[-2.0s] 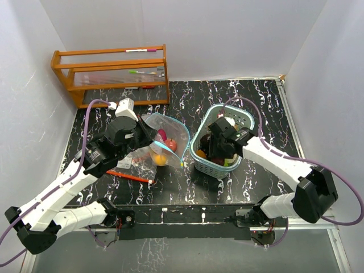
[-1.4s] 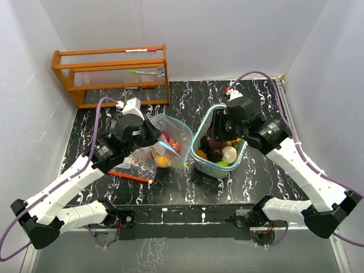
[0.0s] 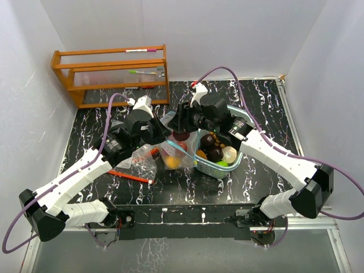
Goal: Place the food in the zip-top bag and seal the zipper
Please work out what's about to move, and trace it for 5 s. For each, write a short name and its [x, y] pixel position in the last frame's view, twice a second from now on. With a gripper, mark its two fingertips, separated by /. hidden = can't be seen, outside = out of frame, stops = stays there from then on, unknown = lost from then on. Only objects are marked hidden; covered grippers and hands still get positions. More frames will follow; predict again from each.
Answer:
clear bag with blue zipper: [177, 143] [176, 142] [174, 142] [175, 142] [175, 143] [175, 143] [176, 143] [178, 140] [177, 131] [171, 122] [170, 119]
dark red round fruit: [181, 134] [176, 133] [172, 133] [171, 133] [172, 134] [173, 134] [175, 134] [177, 134] [178, 132] [170, 123] [170, 119]
robot's left gripper: [170, 132]/[170, 131] [169, 132]/[170, 132] [166, 132]/[166, 132] [164, 132]/[164, 132] [162, 131]/[163, 131] [166, 134]/[166, 134] [170, 132]/[171, 132] [171, 132]/[175, 131] [163, 136]/[179, 142] [162, 144]/[178, 150] [159, 141]/[170, 142]
robot's right gripper: [169, 124]/[179, 121] [171, 122]/[186, 119] [199, 134]/[218, 135] [202, 146]/[220, 148] [202, 134]/[219, 135] [197, 119]/[214, 119] [189, 139]/[205, 133] [194, 139]/[195, 139] [191, 125]/[192, 125] [180, 112]/[181, 112] [178, 107]/[179, 108]

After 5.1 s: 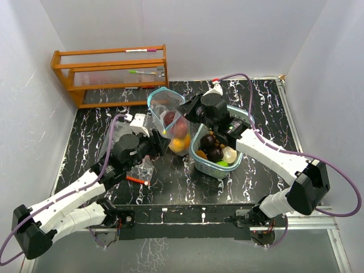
clear bag with blue zipper: [170, 119] [170, 118] [169, 118] [166, 126] [163, 140] [174, 141] [165, 162] [167, 169] [168, 174] [171, 176] [173, 176]
dark red round fruit: [170, 119] [170, 118] [169, 117] [165, 126] [161, 140] [175, 142] [165, 159] [168, 164] [170, 173] [175, 179] [178, 178]
robot's left gripper: [159, 137]/[169, 139] [166, 131]/[168, 131] [164, 132]/[171, 133] [166, 132]/[166, 132] [159, 129]/[159, 129] [164, 143]/[164, 144] [160, 153]/[161, 153] [160, 160]/[160, 161] [150, 158]/[150, 159] [159, 155]/[159, 155] [166, 154]/[166, 155]
robot's right gripper: [178, 107]/[179, 108] [178, 107]/[179, 108] [178, 107]/[179, 108] [177, 105]/[178, 106] [190, 104]/[203, 105] [179, 132]/[188, 115] [175, 123]/[183, 104] [166, 127]/[173, 112] [172, 152]/[177, 138] [178, 158]/[183, 143] [167, 155]/[173, 141]

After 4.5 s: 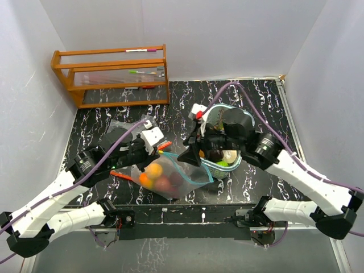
clear bag with blue zipper: [172, 176] [174, 176] [175, 177] [177, 176] [177, 175] [175, 171] stops
dark red round fruit: [176, 179] [178, 178] [180, 178] [181, 176] [182, 175] [180, 171] stops
robot's right gripper: [177, 158]/[182, 143] [167, 155]/[172, 141] [164, 153]/[166, 147] [163, 154]/[167, 144] [164, 151]/[167, 144] [167, 148]/[169, 144] [168, 154]/[174, 141] [160, 156]/[164, 140] [158, 156]/[161, 140] [158, 152]/[159, 142] [158, 149]/[159, 147]

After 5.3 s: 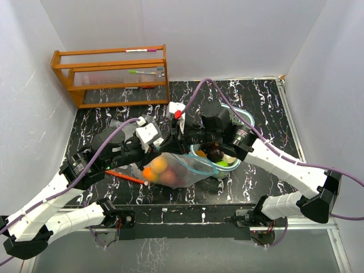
clear bag with blue zipper: [175, 170] [167, 171] [161, 168] [155, 160] [150, 148] [145, 135] [135, 120] [170, 109] [172, 104] [163, 108] [162, 107]
dark red round fruit: [179, 171] [173, 173] [167, 169] [163, 163] [157, 154] [155, 144] hidden hidden [177, 106] [166, 113] [165, 114]
robot's left gripper: [161, 152]/[161, 153] [162, 151]/[162, 152] [161, 149]/[162, 150] [151, 139]/[151, 140] [134, 120]/[135, 120] [125, 110]/[126, 110] [126, 95]/[127, 95] [163, 83]/[164, 83] [155, 87]/[167, 89] [114, 93]/[139, 93] [74, 107]/[102, 100]
robot's right gripper: [159, 148]/[160, 146] [169, 150]/[170, 148] [172, 153]/[173, 150] [177, 154]/[178, 152] [187, 158]/[188, 156] [188, 164]/[199, 148] [191, 146]/[208, 134] [189, 145]/[207, 135] [193, 144]/[211, 134] [173, 152]/[189, 141] [148, 163]/[162, 153]

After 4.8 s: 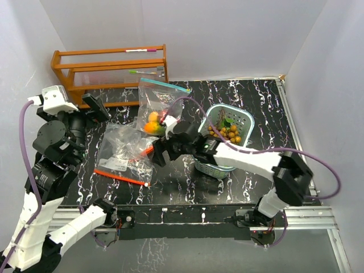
clear bag with orange zipper: [126, 155] [126, 155] [126, 155] [134, 125] [174, 108] [180, 103] [185, 98] [189, 95] [187, 99] [184, 102] [182, 106]
robot's left gripper: [73, 103]/[101, 96] [71, 112]/[99, 105] [71, 114]/[100, 108] [81, 113]/[106, 109] [109, 118]/[120, 118] [137, 127]/[146, 128] [147, 117]/[153, 117] [153, 110]/[157, 110] [159, 109]/[162, 109] [163, 107]/[164, 107] [163, 101]/[163, 101]
robot's right gripper: [152, 160]/[167, 148] [143, 166]/[157, 156] [143, 161]/[144, 160] [154, 126]/[155, 126] [192, 115]/[193, 115] [207, 99]/[208, 100] [208, 90]/[209, 91] [206, 90]/[206, 90] [203, 91]/[203, 92] [202, 92]/[202, 93] [199, 102]/[199, 103]

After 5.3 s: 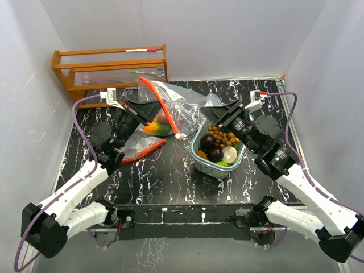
clear bag with orange zipper: [180, 107] [155, 106] [151, 121] [155, 130] [156, 132] [158, 134] [160, 135] [145, 134] [145, 134] stops
robot's left gripper: [164, 99]/[164, 99] [149, 100]/[150, 100] [159, 124]/[160, 125] [161, 131]/[162, 131] [162, 130]/[162, 130] [159, 130]/[160, 130] [128, 124]/[129, 124] [128, 125]/[129, 125] [135, 127]/[135, 127] [137, 129]/[138, 129] [138, 129]/[139, 130]
robot's right gripper: [202, 107]/[204, 110] [215, 111]/[228, 114] [188, 115]/[201, 116] [167, 117]/[178, 117] [163, 118]/[174, 118] [166, 126]/[169, 125] [187, 127]/[189, 127] [177, 131]/[191, 127] [196, 117]/[218, 116] [217, 117]/[239, 118] [215, 123]/[232, 123]

